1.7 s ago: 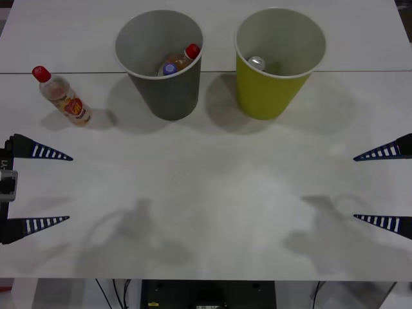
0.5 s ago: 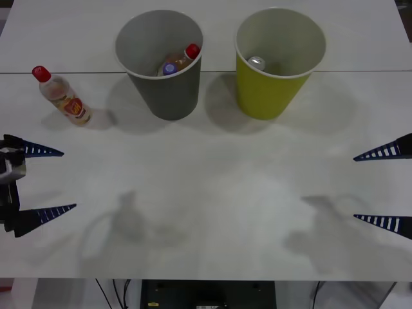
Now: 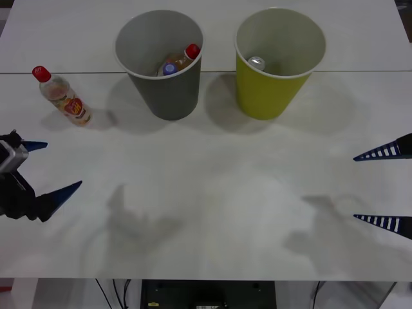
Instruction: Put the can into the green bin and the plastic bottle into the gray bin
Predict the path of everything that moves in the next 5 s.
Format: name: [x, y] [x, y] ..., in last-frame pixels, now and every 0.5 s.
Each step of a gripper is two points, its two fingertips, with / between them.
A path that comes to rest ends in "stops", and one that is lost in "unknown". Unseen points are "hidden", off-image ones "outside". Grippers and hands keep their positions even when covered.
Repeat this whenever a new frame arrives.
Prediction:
clear plastic bottle with red cap and fruit label: [64, 98] [64, 98] [64, 98] [64, 98] [64, 98] [64, 98] [63, 98] [61, 98] [59, 99] [57, 99] [56, 100]
robot's left gripper: [77, 184]/[45, 149] [78, 162]/[37, 141] [69, 150]/[25, 140] [69, 137]/[27, 133] [65, 125]/[24, 124] [75, 116]/[36, 115] [79, 103]/[41, 102] [81, 98]/[43, 96] [69, 97]/[56, 97] [65, 96]/[57, 96] [67, 97]/[60, 96]

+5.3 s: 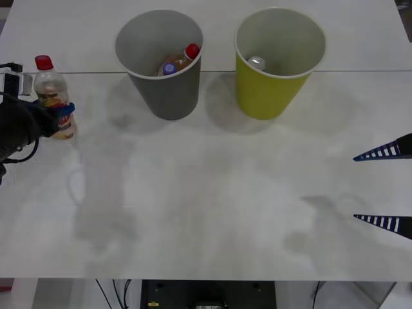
clear plastic bottle with red cap and fruit label: [55, 100] [50, 107] [45, 94] [60, 55] [91, 44] [124, 42] [157, 41] [162, 42] stops
robot's left gripper: [65, 105]/[57, 103] [62, 120]/[55, 117] [56, 107]/[50, 102] [71, 67]/[66, 60] [104, 20]/[98, 15] [143, 6]/[137, 1] [162, 16]/outside [145, 29]/[117, 4] [99, 68]/[82, 34] [68, 127]/[63, 82] [54, 171]/[54, 121]

